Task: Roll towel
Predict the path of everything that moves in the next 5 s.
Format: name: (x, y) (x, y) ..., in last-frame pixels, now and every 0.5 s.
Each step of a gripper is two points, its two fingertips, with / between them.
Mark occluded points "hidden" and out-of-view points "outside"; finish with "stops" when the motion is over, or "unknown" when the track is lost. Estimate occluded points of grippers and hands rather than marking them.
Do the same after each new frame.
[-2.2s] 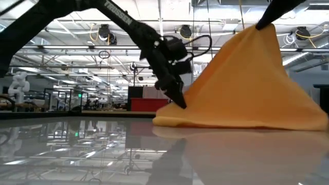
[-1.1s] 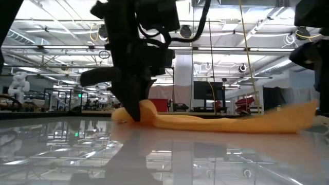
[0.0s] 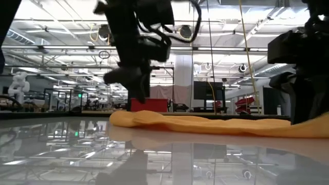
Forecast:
orange towel: (218, 126) (220, 126) (224, 126) (224, 126) (224, 126) (224, 126) (222, 126) (217, 124) (215, 124) (213, 124) (210, 124)
robot's left gripper: (149, 97)/(145, 102) (147, 119)/(144, 123) (153, 112)/(150, 116) (156, 109)/(150, 111) (151, 112)/(144, 113) (143, 121)/(138, 122) (136, 119)/(136, 119) (125, 113)/(125, 113) (124, 100)/(124, 100) (91, 117)/(81, 121) (119, 85)/(109, 91)
robot's right gripper: (310, 134)/(296, 131) (324, 137)/(308, 133) (312, 115)/(299, 114) (249, 97)/(248, 94) (247, 117)/(248, 114) (246, 119)/(247, 117) (250, 124)/(250, 124) (251, 126)/(251, 126) (252, 128)/(252, 128) stops

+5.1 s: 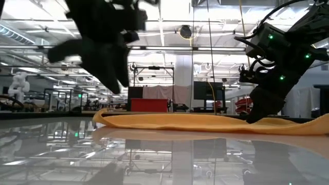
orange towel: (210, 124) (213, 125) (216, 125) (218, 126) (218, 126) (217, 126) (205, 126) (205, 125) (206, 123) (201, 123) (193, 123)
robot's left gripper: (128, 87)/(120, 93) (160, 100)/(158, 104) (167, 111)/(164, 113) (163, 121)/(160, 123) (165, 114)/(161, 116) (143, 121)/(137, 122) (137, 123)/(131, 124) (149, 112)/(144, 113) (176, 97)/(172, 100) (161, 121)/(157, 122) (147, 123)/(141, 126)
robot's right gripper: (253, 129)/(253, 129) (241, 102)/(242, 102) (263, 113)/(258, 115) (291, 133)/(281, 134) (280, 102)/(270, 105) (275, 114)/(275, 115) (258, 126)/(259, 123) (234, 118)/(237, 115) (242, 105)/(244, 105) (269, 128)/(270, 126) (251, 128)/(253, 125)

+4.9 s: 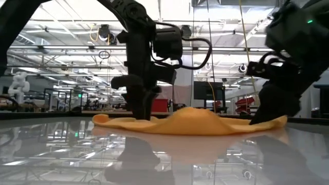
robot's left gripper: (145, 125)/(139, 127) (154, 120)/(147, 124) (157, 114)/(150, 119) (154, 76)/(146, 77) (112, 76)/(92, 75) (118, 100)/(101, 102) (103, 125)/(83, 126) (105, 119)/(85, 119) (93, 120)/(88, 121) (85, 121)/(85, 121) (86, 121)/(85, 121)
robot's right gripper: (254, 127)/(255, 124) (256, 133)/(258, 131) (258, 118)/(257, 122) (283, 103)/(273, 104) outside/(315, 99) outside/(316, 108) (328, 110)/(309, 106) outside/(315, 112) outside/(312, 123) outside/(319, 110) outside/(314, 125)

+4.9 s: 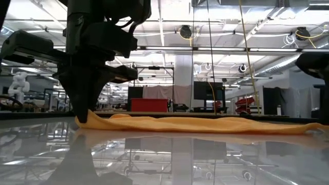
orange towel: (196, 124) (196, 124) (198, 119) (201, 113) (203, 107) (199, 113) (198, 119) (199, 120) (202, 120) stops
robot's left gripper: (86, 121)/(85, 121) (85, 121)/(85, 121) (88, 109)/(87, 109) (109, 72)/(109, 72) (130, 79)/(130, 79) (131, 91)/(131, 91) (130, 109)/(129, 110) (134, 106)/(131, 111) (139, 87)/(137, 94) (180, 99)/(176, 102) (185, 112)/(183, 118)
robot's right gripper: outside/(317, 125) (314, 123)/(312, 122) outside (321, 66)/(321, 66) (280, 80)/(280, 80) (262, 99)/(262, 99) (254, 114)/(254, 114) (261, 119)/(258, 114) (255, 89)/(254, 87) (235, 89)/(232, 89) (220, 113)/(218, 111)

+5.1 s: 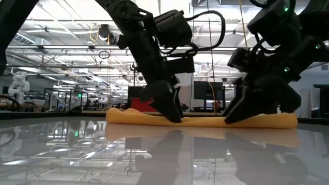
robot's left gripper: (182, 119)/(179, 125) (175, 128)/(171, 135) (168, 106)/(165, 111) (148, 118)/(147, 124) (161, 113)/(155, 121) (174, 104)/(170, 112) (153, 116)/(149, 121) (171, 120)/(168, 127) (176, 112)/(174, 119) (177, 65)/(171, 70) (168, 49)/(150, 51)
robot's right gripper: (225, 120)/(222, 117) (249, 129)/(244, 126) (255, 100)/(251, 98) (262, 122)/(257, 118) (248, 119)/(242, 121) (197, 117)/(195, 119) (224, 106)/(220, 104) (207, 135)/(205, 133) (205, 126)/(204, 125) (245, 58)/(233, 60) (310, 95)/(279, 87)

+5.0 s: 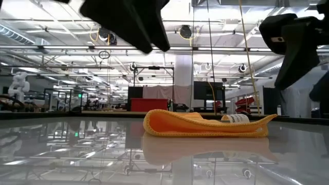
orange towel: (200, 124) (202, 125) (205, 125) (208, 124) stops
robot's left gripper: (168, 49)/(150, 51) (155, 115)/(130, 137) (181, 111)/(167, 134) (184, 123)/(174, 142) (186, 124)/(178, 141) (187, 124)/(180, 141) (187, 124)/(180, 141) (187, 124)/(180, 141) (189, 123)/(182, 140) (193, 122)/(189, 138) (194, 122)/(191, 138)
robot's right gripper: (310, 95)/(279, 87) (292, 132)/(260, 111) (269, 134)/(251, 120) (266, 133)/(250, 122) (271, 134)/(255, 123) (276, 135)/(259, 124) (277, 135)/(259, 124) (277, 135)/(259, 124) (276, 135)/(259, 123) (273, 134)/(257, 123) (273, 134)/(257, 123)

